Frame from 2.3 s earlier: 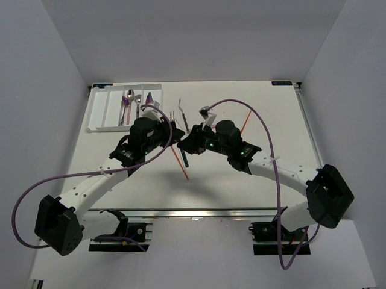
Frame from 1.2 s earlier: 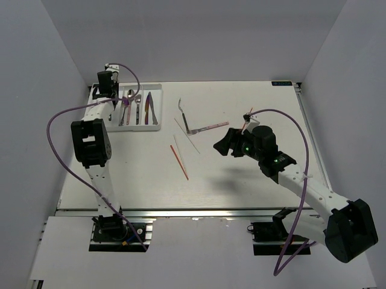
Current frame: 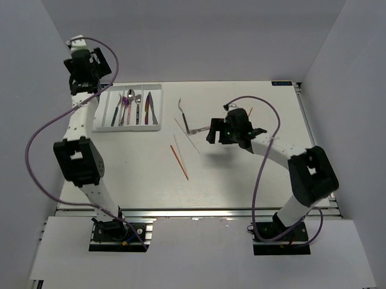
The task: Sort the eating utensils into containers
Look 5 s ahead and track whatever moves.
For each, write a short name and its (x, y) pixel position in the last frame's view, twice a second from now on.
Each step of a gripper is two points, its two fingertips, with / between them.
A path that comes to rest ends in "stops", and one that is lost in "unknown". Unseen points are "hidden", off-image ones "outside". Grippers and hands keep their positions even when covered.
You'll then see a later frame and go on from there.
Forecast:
pink-handled fork: (208, 128) (208, 128) (208, 128) (209, 127) (215, 129) (207, 127) (192, 125) (182, 123) (144, 104) (124, 105) (113, 107)
robot's left gripper: (82, 73)/(102, 65) (103, 116)/(120, 107) (116, 118)/(132, 110) (118, 117)/(134, 109) (120, 116)/(135, 109) (170, 118)/(182, 114) (187, 124)/(193, 121) (190, 122)/(191, 122) (149, 92)/(150, 91) (115, 92)/(116, 92) (110, 95)/(112, 96)
robot's right gripper: (207, 139)/(223, 138) (203, 136)/(214, 124) (208, 130)/(213, 116) (212, 132)/(214, 124) (221, 132)/(221, 131) (214, 125)/(215, 124) (193, 134)/(194, 133) (188, 133)/(189, 132) (213, 131)/(228, 131) (217, 145)/(231, 142) (216, 149)/(228, 145)

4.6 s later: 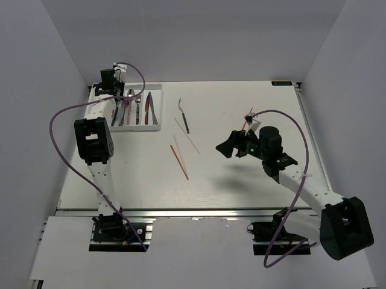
pink-handled fork: (119, 106) (111, 107) stops
black-handled fork: (183, 116) (183, 116) (183, 116) (183, 116) (183, 116) (185, 115) (193, 117) (191, 117) (181, 117) (170, 114) (114, 102)
robot's left gripper: (115, 94)/(116, 94) (109, 98)/(113, 98) (93, 87)/(112, 85) (97, 93)/(114, 82) (110, 126)/(125, 116) (112, 124)/(127, 114) (121, 120)/(135, 111) (174, 117)/(181, 113) (182, 112)/(183, 112) (180, 104)/(180, 104) (109, 94)/(109, 94)
robot's right gripper: (216, 147)/(229, 143) (216, 149)/(228, 145) (216, 144)/(229, 142) (189, 119)/(204, 116) (179, 119)/(188, 116) (184, 120)/(188, 119) (193, 122)/(193, 122) (191, 114)/(192, 114) (185, 127)/(185, 127) (191, 121)/(191, 121) (222, 124)/(233, 123)

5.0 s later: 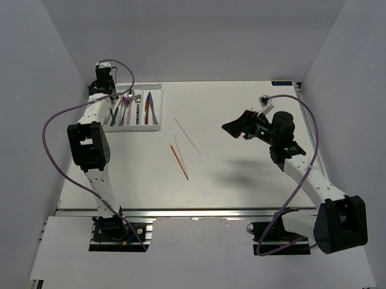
black-handled fork: (111, 104) (111, 108) (110, 111) (107, 111) (107, 111) (107, 111) (107, 111) (107, 111) (107, 111) (107, 111) hidden
orange chopstick: (179, 163) (179, 163) (179, 163) (179, 163) (179, 163) (179, 163) (179, 163) (173, 157) (167, 152) (165, 154) (144, 132)
robot's left gripper: (107, 97)/(107, 97) (109, 98)/(110, 98) (101, 101)/(118, 102) (85, 86)/(105, 76) (101, 145)/(119, 134) (102, 142)/(120, 131) (104, 141)/(122, 131) (127, 142)/(141, 134) (156, 137)/(162, 135) (158, 134)/(161, 133) (148, 113)/(148, 113)
robot's right gripper: (222, 126)/(234, 125) (222, 139)/(233, 138) (219, 140)/(232, 139) (189, 145)/(205, 139) (172, 159)/(178, 155) (170, 155)/(175, 152) (173, 154)/(174, 154) (173, 157)/(173, 157) (161, 141)/(161, 141) (159, 142)/(159, 142) (176, 141)/(181, 141)

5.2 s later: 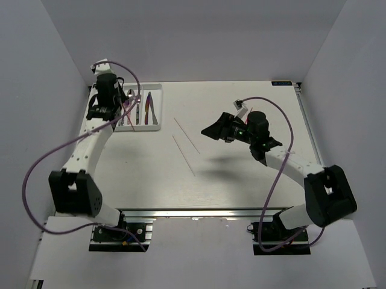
orange chopstick: (126, 113) hidden hidden hidden hidden (98, 115) hidden (98, 115) stops
robot's left gripper: (116, 92)/(117, 92) (73, 85)/(74, 85) (84, 83)/(85, 82) (84, 91)/(93, 90) (78, 91)/(97, 86) (78, 82)/(96, 69) (91, 115)/(109, 103) (96, 115)/(113, 104) (109, 127)/(124, 116) (142, 133)/(151, 127) (160, 129)/(167, 128)
robot's right gripper: (201, 132)/(211, 134) (210, 156)/(221, 153) (209, 159)/(220, 156) (209, 159)/(221, 156) (210, 156)/(224, 153) (179, 143)/(190, 137) (172, 141)/(177, 138) (174, 142)/(177, 141) (179, 145)/(179, 145) (180, 145)/(180, 145) (171, 141)/(171, 141)

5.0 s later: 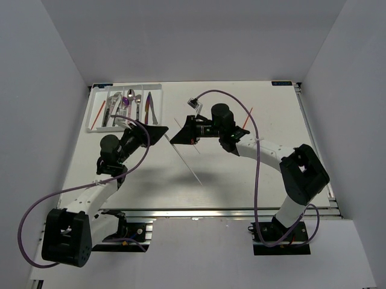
white chopstick: (183, 159) (182, 158) (174, 140) hidden hidden hidden hidden hidden (98, 111) stops
robot's left gripper: (161, 129)/(167, 128) (167, 129)/(169, 128) (164, 113)/(165, 113) (95, 63)/(97, 63) (87, 71)/(89, 71) (90, 78)/(92, 78) (86, 89)/(99, 89) (77, 86)/(97, 80) (87, 98)/(106, 88) (106, 116)/(123, 107) (106, 120)/(122, 110)
robot's right gripper: (171, 141)/(171, 141) (169, 138)/(169, 138) (179, 133)/(185, 132) (210, 139)/(221, 137) (210, 150)/(220, 147) (209, 152)/(220, 148) (209, 151)/(220, 148) (206, 148)/(221, 144) (186, 131)/(198, 125) (180, 130)/(186, 126) (186, 132)/(186, 132)

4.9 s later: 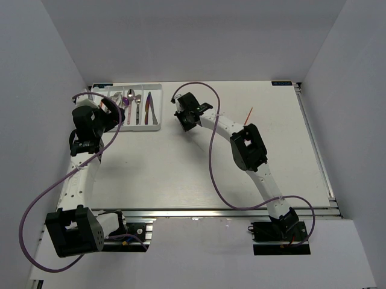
white chopstick: (188, 135) (193, 145) (191, 145) (181, 141) (151, 105) hidden hidden hidden hidden (101, 113) hidden
robot's left gripper: (106, 119)/(122, 109) (138, 136)/(149, 126) (169, 133)/(176, 127) (179, 125)/(179, 124) (132, 82)/(133, 82) (83, 74)/(85, 74) (91, 86)/(92, 86) (88, 90)/(94, 90) (79, 94)/(97, 91) (70, 90)/(90, 77) (93, 117)/(111, 107)
robot's right gripper: (185, 130)/(185, 130) (197, 145)/(197, 145) (185, 135)/(185, 135) (177, 137)/(177, 137) (213, 124)/(224, 126) (213, 139)/(224, 139) (210, 140)/(222, 139) (210, 141)/(221, 139) (214, 135)/(229, 134) (228, 114)/(245, 117) (243, 127)/(245, 128)

